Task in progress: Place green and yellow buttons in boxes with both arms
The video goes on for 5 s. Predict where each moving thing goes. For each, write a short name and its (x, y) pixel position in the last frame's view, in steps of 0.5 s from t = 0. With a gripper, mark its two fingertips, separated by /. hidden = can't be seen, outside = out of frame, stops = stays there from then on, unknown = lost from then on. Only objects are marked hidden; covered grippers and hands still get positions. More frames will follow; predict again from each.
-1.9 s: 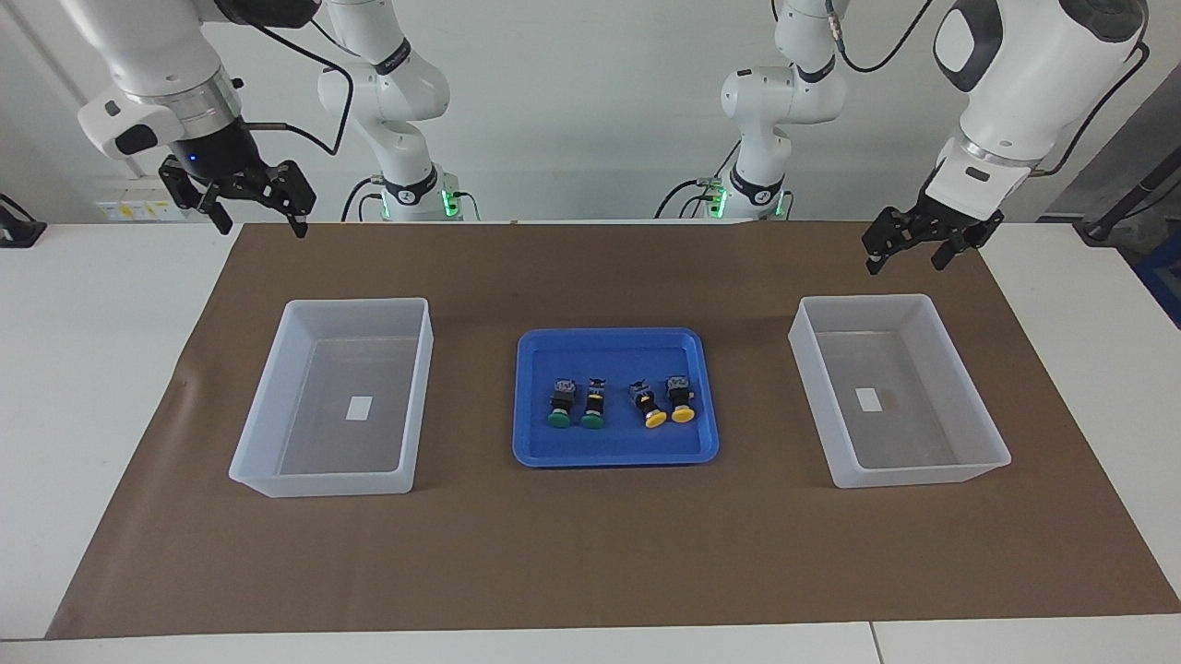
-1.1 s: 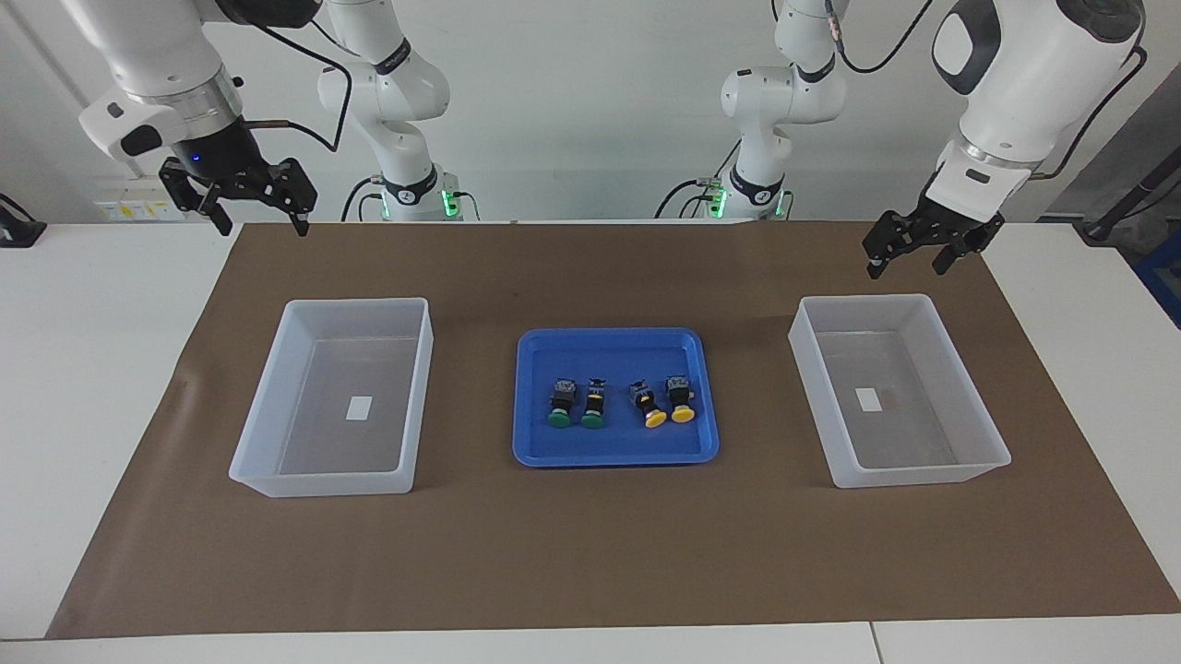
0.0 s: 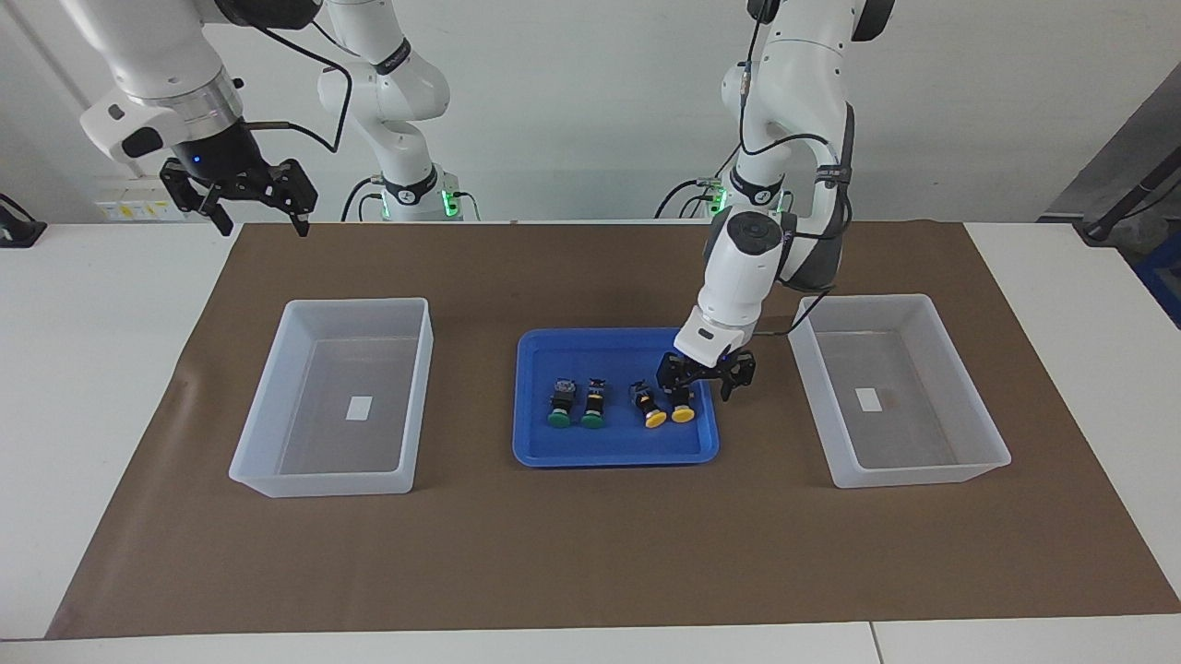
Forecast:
yellow push button: (679, 400) (679, 400) (677, 400) (707, 403) (822, 400) (880, 398) (881, 411) stops
robot's left gripper: (673, 400)/(722, 398) (651, 400)/(697, 397) (666, 407)/(687, 405) (679, 408)/(700, 405) (818, 401)/(839, 395) (886, 403)/(908, 400) (870, 393)/(916, 388) (840, 385)/(892, 381) (740, 393)/(788, 385) (677, 410)/(716, 403) (661, 415)/(697, 408)
robot's right gripper: (231, 231)/(302, 231) (231, 231)/(302, 231) (231, 230)/(302, 231) (297, 261)/(366, 256) (426, 317)/(487, 317) (533, 370)/(588, 368) (558, 381)/(610, 382) (571, 388)/(614, 388) (577, 391)/(615, 390) (582, 393)/(614, 392) (580, 406)/(611, 406)

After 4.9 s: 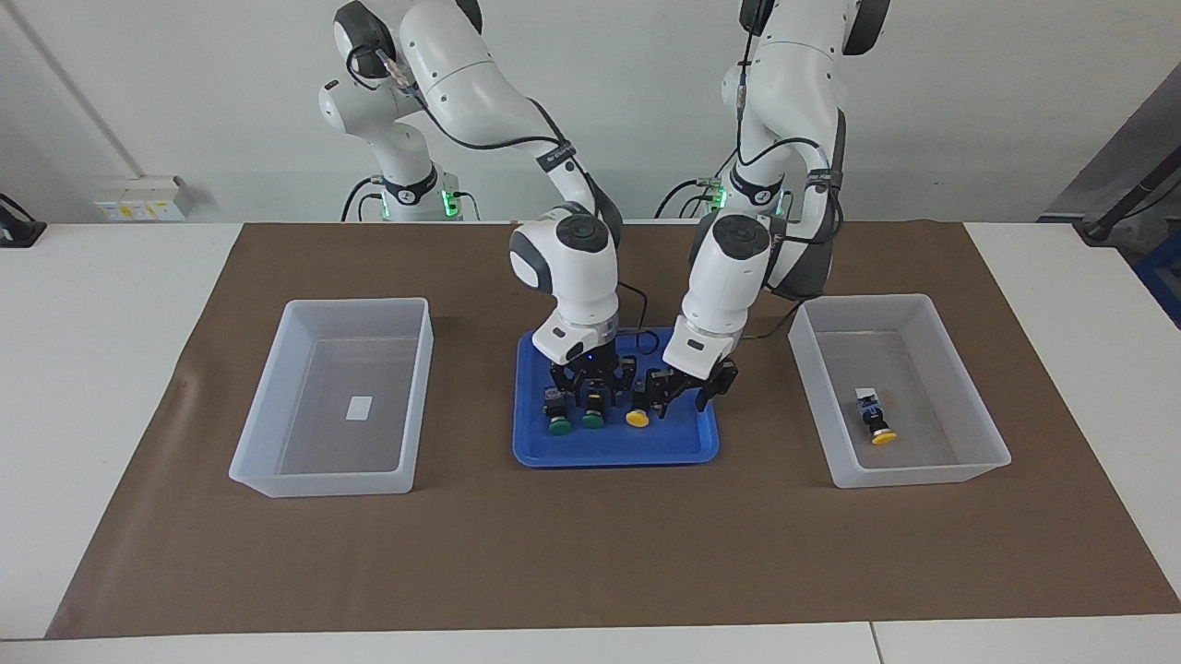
green push button: (594, 404) (569, 404) (507, 394) (397, 389) (335, 412) (334, 424) (338, 433) stops
yellow push button: (640, 404) (640, 404) (640, 404) (643, 405) (649, 405) (657, 405) (783, 397) (898, 392) (912, 404) (906, 413) (906, 413)
robot's left gripper: (662, 415)/(698, 409) (648, 407)/(684, 402) (624, 396)/(660, 393) (632, 410)/(664, 408) (638, 414)/(658, 412) (718, 418)/(737, 413) (863, 395)/(884, 390) (916, 392)/(937, 389) (903, 404)/(927, 400) (906, 393)/(955, 387) (912, 338)/(968, 334)
robot's right gripper: (580, 404)/(612, 404) (581, 410)/(598, 410) (495, 388)/(515, 389) (372, 389)/(394, 387) (324, 424)/(344, 418) (316, 439)/(359, 426) (354, 413)/(415, 400) (479, 397)/(535, 394) (531, 409)/(583, 408) (534, 408)/(580, 407) (551, 410)/(573, 409)

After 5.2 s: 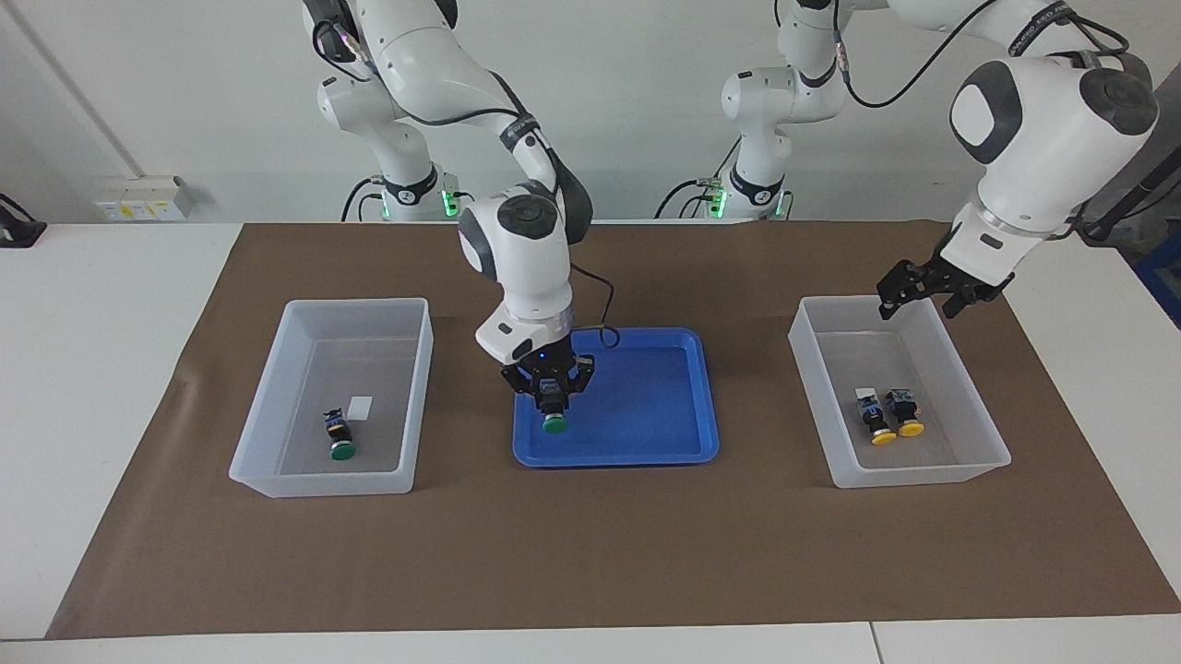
green push button: (552, 408) (442, 388) (360, 377) (364, 382) stops
robot's left gripper: (891, 315)/(949, 313) (889, 241)/(951, 240) (892, 245)/(953, 244) (893, 245)/(953, 244) (898, 266)/(959, 265) stops
robot's right gripper: (544, 407)/(567, 407) (426, 376)/(453, 373) (342, 377)/(367, 371) (350, 384)/(373, 377) (327, 388)/(382, 376) (305, 347)/(368, 345) (256, 252)/(327, 255) (262, 244)/(332, 247) stops

